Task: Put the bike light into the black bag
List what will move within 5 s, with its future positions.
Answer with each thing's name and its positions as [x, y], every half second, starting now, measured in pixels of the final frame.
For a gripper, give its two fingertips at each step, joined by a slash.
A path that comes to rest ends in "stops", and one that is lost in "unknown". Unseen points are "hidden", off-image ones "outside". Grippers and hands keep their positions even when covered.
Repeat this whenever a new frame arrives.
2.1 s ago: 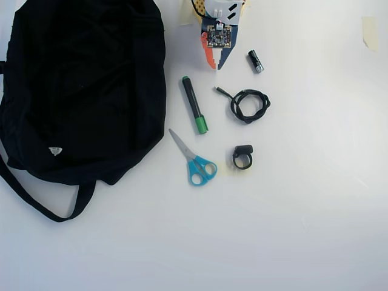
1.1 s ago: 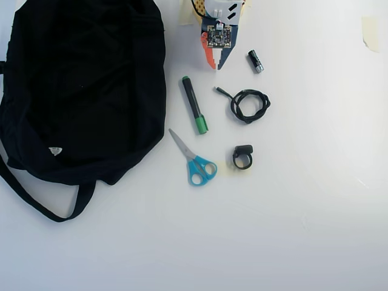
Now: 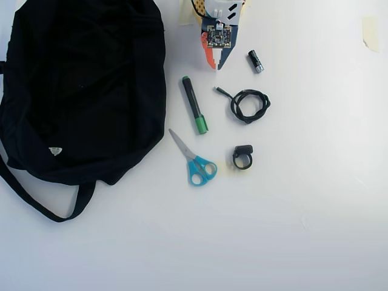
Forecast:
gripper: [220, 72]/[220, 72] [228, 89]/[227, 89] [242, 126]/[242, 126] [255, 169]/[255, 169] [242, 171]/[242, 171] [237, 153]/[237, 153] [230, 104]/[230, 104] [229, 100]/[229, 100] [241, 109]/[241, 109] [255, 140]/[255, 140] [270, 160]/[270, 160]

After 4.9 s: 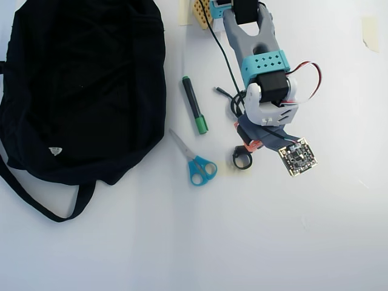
black bike light with ring strap: [242, 157] [242, 157] [242, 157] [242, 157] [242, 157] [241, 156] [238, 155] [238, 153] [239, 148] [239, 144] [231, 132]
gripper: [267, 158]/[267, 158] [279, 158]/[279, 158] [276, 155]/[273, 166] [274, 155]/[271, 169] [274, 155]/[272, 169] [273, 155]/[271, 169] [260, 156]/[257, 170] [257, 154]/[255, 163] [256, 154]/[255, 157] [257, 149]/[256, 153] [260, 149]/[259, 152]

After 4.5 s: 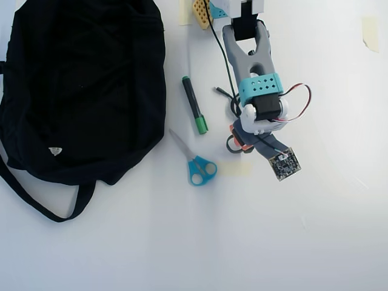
black bike light with ring strap: [239, 144] [231, 132] [223, 120] [212, 102] [180, 64] [129, 43] [75, 42] [85, 53] [95, 64] stops
gripper: [257, 149]/[256, 153] [260, 149]/[259, 152] [254, 142]/[252, 146] [227, 113]/[225, 116] [196, 81]/[193, 84] [130, 61]/[125, 61] [81, 70]/[77, 68] [135, 87]/[135, 87] [236, 90]/[235, 91] [231, 75]/[231, 75] [227, 72]/[227, 72]

